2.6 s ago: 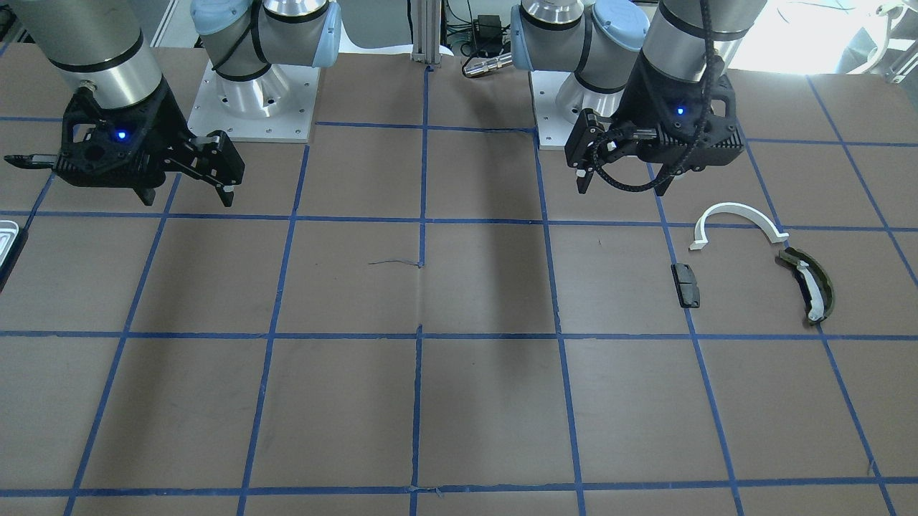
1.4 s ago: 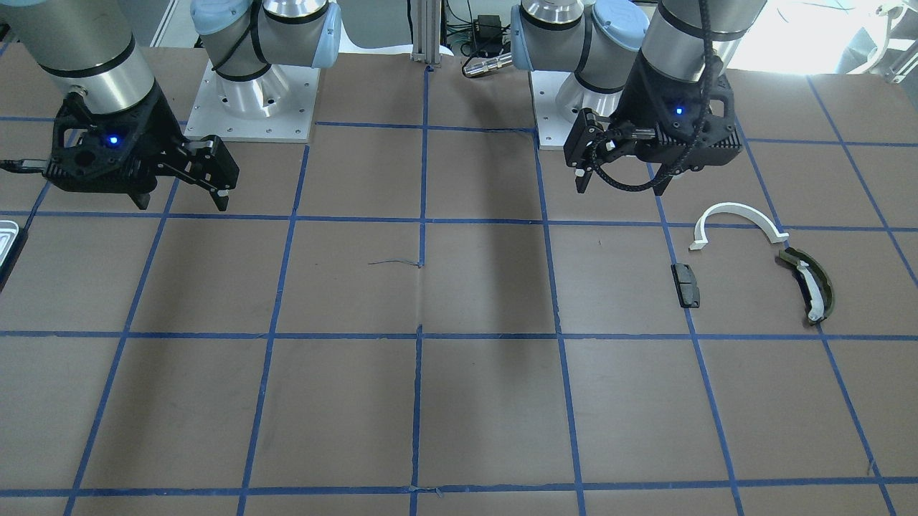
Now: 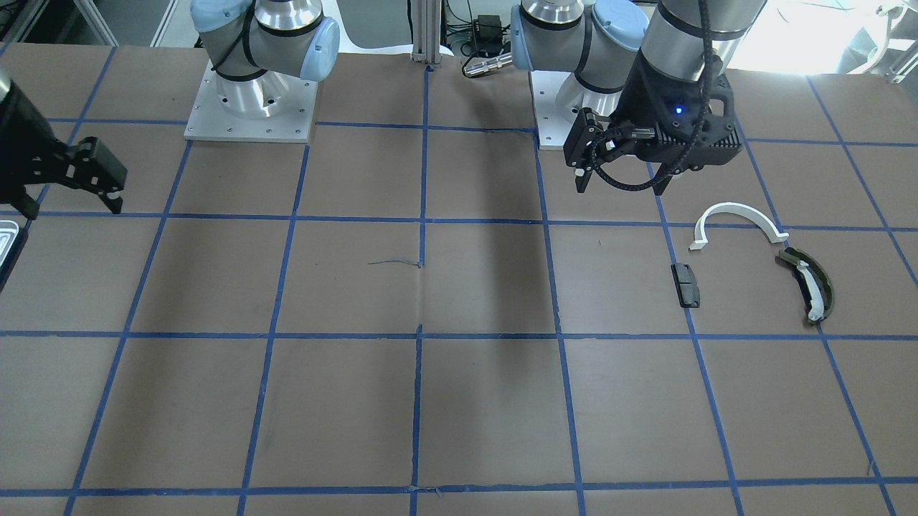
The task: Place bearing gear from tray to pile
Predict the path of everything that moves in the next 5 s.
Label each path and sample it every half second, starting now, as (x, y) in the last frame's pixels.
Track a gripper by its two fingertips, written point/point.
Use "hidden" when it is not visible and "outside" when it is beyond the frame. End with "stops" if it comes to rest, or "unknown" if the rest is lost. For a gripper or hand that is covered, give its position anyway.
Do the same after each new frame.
robot's right gripper: (118, 210)/(40, 214) (12, 222)/outside outside outside outside outside outside outside outside outside (65, 261)/(48, 268)

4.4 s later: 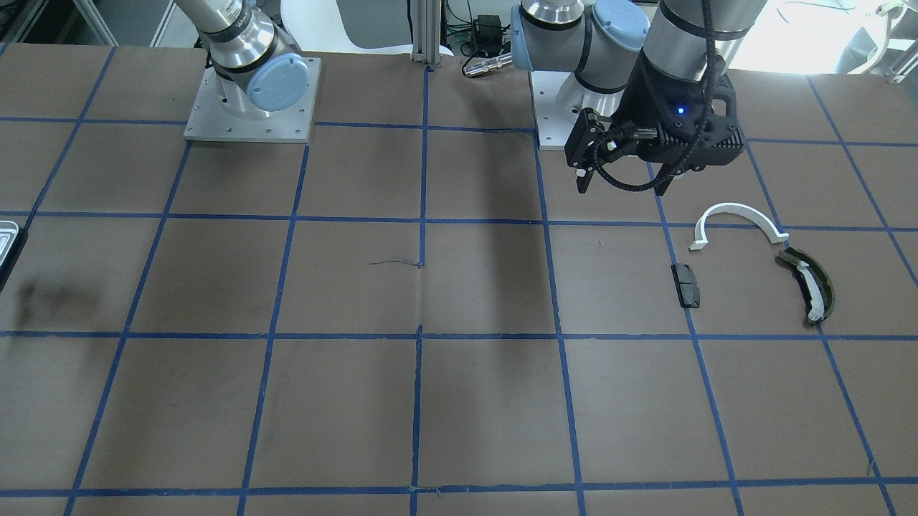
robot's left gripper: (652, 192)/(582, 189) (652, 192)/(582, 189) (652, 191)/(582, 189) (653, 192)/(583, 190) (652, 193)/(582, 190) (651, 201)/(581, 199) (635, 228)/(568, 226) (515, 293)/(453, 291) (443, 322)/(387, 323) (439, 326)/(388, 329) (437, 313)/(390, 316)
robot's right gripper: outside (50, 260)/(33, 267) (161, 280)/(145, 285) (334, 301)/(320, 302) (409, 304)/(396, 304) (418, 310)/(389, 311) (317, 308)/(256, 314) (178, 296)/(106, 310) (34, 275)/outside outside outside

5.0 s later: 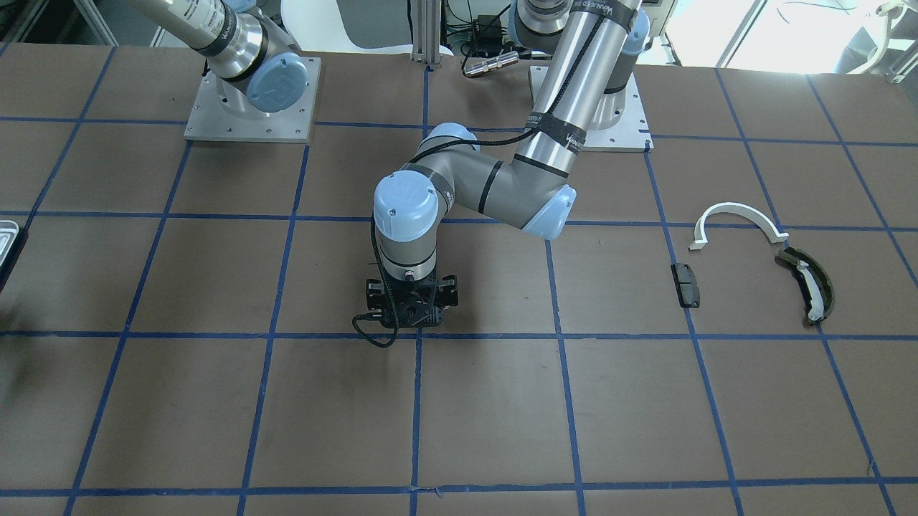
robot's left gripper: (437, 314)/(389, 316) (425, 320)/(404, 321) (434, 327)/(422, 327) (532, 334)/(519, 332) (724, 333)/(711, 330) (758, 305)/(748, 302) (752, 304)/(730, 298) (747, 317)/(699, 303) (699, 330)/(647, 317) (631, 324)/(579, 318) (519, 322)/(467, 322)
robot's right gripper: outside outside outside outside outside (49, 304)/(32, 312) (282, 316)/(267, 319) (402, 336)/(389, 337) (423, 336)/(406, 336) (357, 305)/(295, 308) (264, 228)/(193, 230)

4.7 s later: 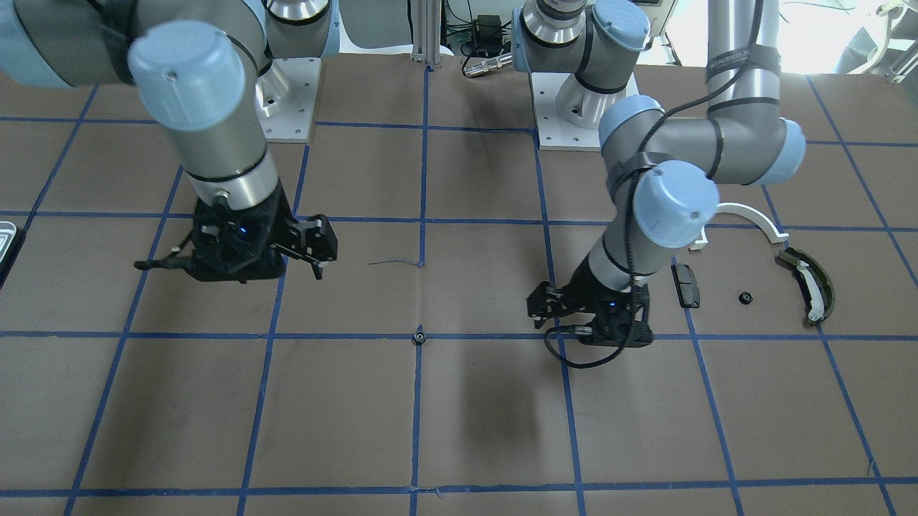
robot's left gripper: (593, 326)/(540, 323) (483, 320)/(431, 320) (445, 324)/(396, 325) (440, 337)/(394, 339) (430, 340)/(409, 341) (439, 338)/(425, 338) (579, 338)/(564, 337) (718, 313)/(705, 311) (749, 305)/(737, 303) (739, 301)/(727, 299) (738, 300)/(724, 298)
robot's right gripper: (319, 276)/(252, 280) (253, 207)/(182, 211) stops

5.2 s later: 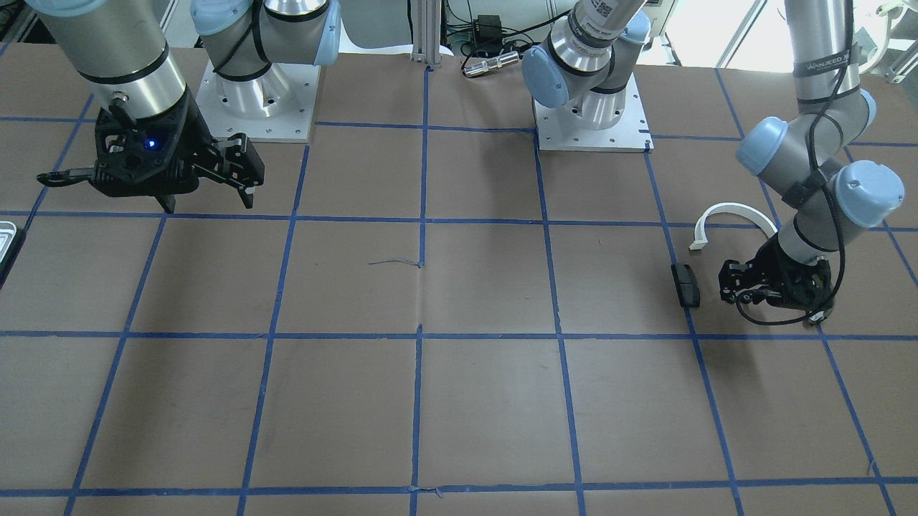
robot's left gripper: (744, 301)/(725, 298) (747, 306)/(708, 302) (681, 277)/(628, 273) (647, 216)/(584, 214) (649, 191)/(583, 189) (661, 188)/(591, 187) stops

